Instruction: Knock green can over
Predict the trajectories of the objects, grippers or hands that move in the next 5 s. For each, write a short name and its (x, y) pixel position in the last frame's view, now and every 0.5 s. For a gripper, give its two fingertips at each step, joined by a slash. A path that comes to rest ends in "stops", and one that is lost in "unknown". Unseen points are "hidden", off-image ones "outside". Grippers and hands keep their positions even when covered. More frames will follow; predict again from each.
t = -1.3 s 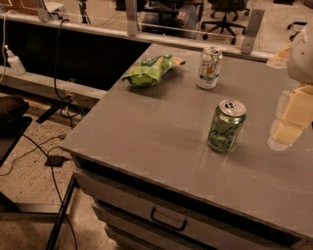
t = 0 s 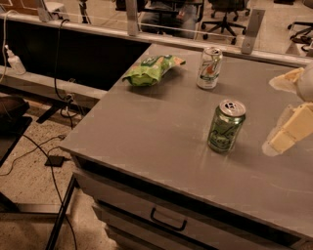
green soda can: (226, 126) (226, 126) (226, 126) (226, 126) (226, 126) (226, 126) (226, 126) (226, 126) (225, 126) (223, 127) (224, 117)
robot gripper: (268, 151)/(271, 83) (262, 152)/(272, 94) (256, 153)/(273, 99) (248, 152)/(270, 97) (241, 150)/(268, 95) (230, 150)/(262, 93) (220, 152)/(257, 93) (213, 150)/(252, 94) (211, 138)/(240, 98) (211, 127)/(229, 102) (211, 119)/(228, 91)

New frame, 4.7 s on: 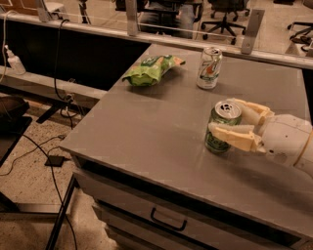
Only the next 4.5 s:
green soda can: (223, 127) (225, 112) (226, 102) (224, 103) (221, 119) (228, 129) (232, 132) (233, 133) (229, 133) (228, 127)
robot gripper: (210, 127)/(228, 102) (212, 115)/(227, 85) (211, 107)/(222, 75) (209, 111)/(213, 77) (206, 130)/(201, 98) (213, 143)/(205, 112) (218, 147)/(209, 115) (223, 153)/(209, 111) (233, 166)/(208, 93) (238, 166)/(214, 92)

